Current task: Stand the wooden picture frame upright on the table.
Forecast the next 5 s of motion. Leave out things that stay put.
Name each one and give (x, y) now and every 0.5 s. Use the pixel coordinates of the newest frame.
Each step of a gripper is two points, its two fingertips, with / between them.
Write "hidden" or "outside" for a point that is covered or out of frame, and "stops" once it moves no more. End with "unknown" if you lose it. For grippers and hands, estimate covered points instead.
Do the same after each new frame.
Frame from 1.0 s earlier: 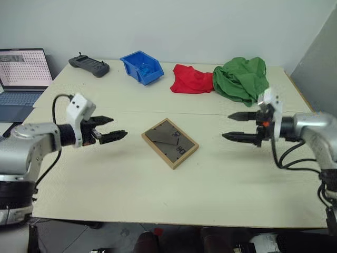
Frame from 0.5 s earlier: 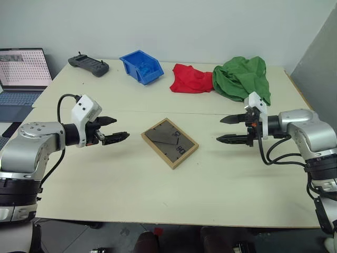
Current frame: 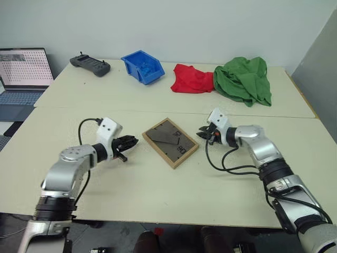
wooden picture frame: (170, 143) (173, 141) (177, 142) (178, 143) (176, 144) (174, 145) (173, 139) (170, 112) (168, 110) (167, 114) (174, 128)
left gripper: (135, 137)/(139, 140) (154, 138)/(154, 140) (156, 144)/(156, 146) (149, 151)/(147, 153) (158, 152)/(155, 155) (168, 154)/(164, 157) (172, 152)/(168, 155) (169, 135)/(166, 137) (167, 133)/(164, 135) (166, 137)/(163, 139) (169, 148)/(166, 149)
right gripper: (199, 129)/(196, 133) (192, 145)/(192, 147) (197, 144)/(197, 146) (200, 138)/(200, 140) (196, 140)/(195, 142) (191, 141)/(190, 143) (196, 138)/(195, 140) (196, 101)/(192, 111) (165, 92)/(155, 115) (177, 106)/(172, 131) (218, 85)/(208, 112)

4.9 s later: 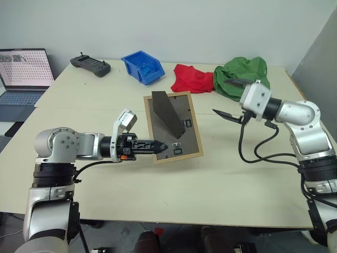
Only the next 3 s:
wooden picture frame: (173, 127) (179, 131) (182, 139) (185, 142) (186, 125) (182, 114) (180, 116)
left gripper: (168, 147)/(165, 148) (173, 154)/(168, 155) (176, 160)/(172, 160) (177, 163)/(173, 163) (161, 145)/(157, 147) (144, 134)/(154, 142) (141, 138)/(160, 149)
right gripper: (223, 81)/(212, 109) (196, 101)/(193, 122) (196, 104)/(193, 124) (189, 111)/(190, 121) (190, 107)/(192, 114) (185, 121)/(187, 122) (179, 135)/(183, 130)

